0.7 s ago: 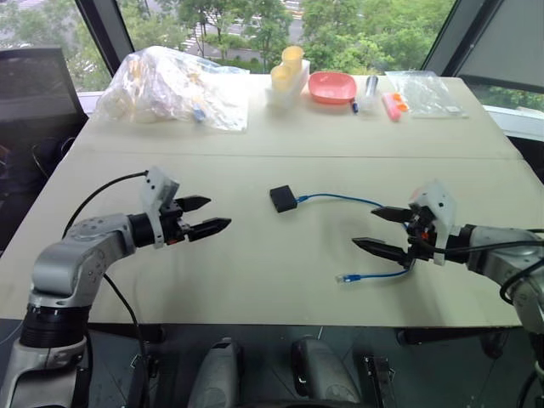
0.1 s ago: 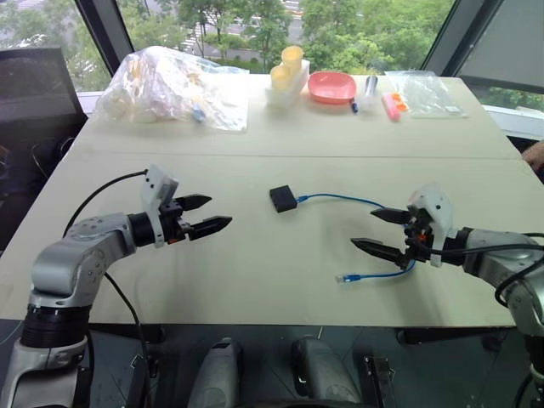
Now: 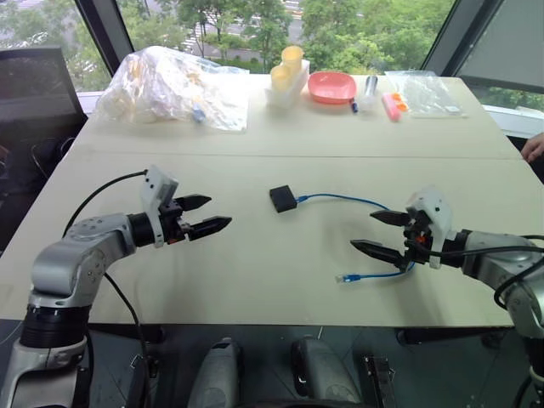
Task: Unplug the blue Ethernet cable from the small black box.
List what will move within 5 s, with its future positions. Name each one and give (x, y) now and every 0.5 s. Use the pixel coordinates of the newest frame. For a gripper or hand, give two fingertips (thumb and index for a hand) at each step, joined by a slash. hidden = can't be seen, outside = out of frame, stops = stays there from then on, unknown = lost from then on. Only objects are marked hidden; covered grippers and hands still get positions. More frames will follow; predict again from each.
small black box: (283, 199) (280, 198) (278, 197) (274, 186) (269, 166) (264, 148) (262, 141) (264, 150) (268, 145) (273, 142) (276, 141)
blue Ethernet cable: (367, 233) (365, 232) (363, 232) (359, 227) (353, 220) (347, 213) (346, 211) (347, 213) (351, 211) (354, 211) (356, 212)
left gripper: (212, 198)/(232, 218) (212, 202)/(228, 225) (212, 207)/(224, 232) (216, 192)/(229, 213) (223, 164)/(237, 179) (235, 141)/(249, 151) (261, 137)/(273, 146) (265, 142)/(270, 146) (270, 135)/(275, 140) (274, 132)/(279, 137) (278, 131)/(283, 137)
right gripper: (369, 214)/(349, 241) (334, 202)/(322, 225) (299, 189)/(294, 209) (287, 181)/(283, 197) (282, 166)/(279, 175) (277, 152)/(276, 156) (276, 144)/(275, 151) (283, 139)/(279, 165) (315, 140)/(304, 171) (314, 141)/(302, 168) (305, 141)/(292, 164)
human hand: (529, 161)/(521, 156) outside outside outside outside outside outside outside outside outside (516, 149)/(508, 142)

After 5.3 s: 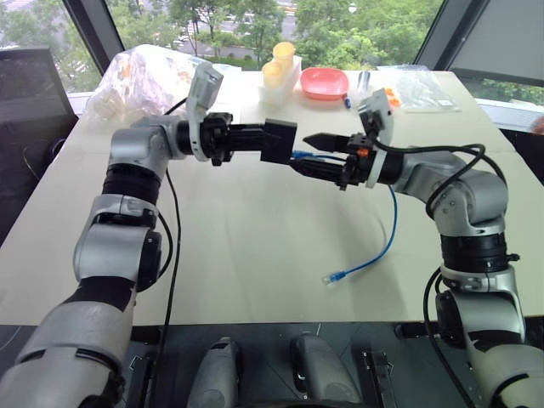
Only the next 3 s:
small black box: (278, 141) (277, 142) (276, 141) (269, 138) (252, 135) (244, 156) (235, 176)
blue Ethernet cable: (357, 212) (356, 212) (356, 212) (356, 216) (354, 232) stops
left gripper: (280, 131)/(285, 137) (278, 131)/(283, 137) (277, 131)/(282, 137) (269, 128)/(274, 134) (249, 125)/(256, 132) (238, 146)/(251, 154) (227, 167)/(246, 177)
right gripper: (303, 139)/(288, 162) (307, 136)/(290, 157) (303, 138)/(289, 155) (295, 148)/(292, 152) (320, 152)/(315, 158) (314, 165)/(302, 180) (309, 178)/(289, 202)
human hand: (540, 133)/(532, 129) outside outside outside outside outside (518, 150)/(520, 159)

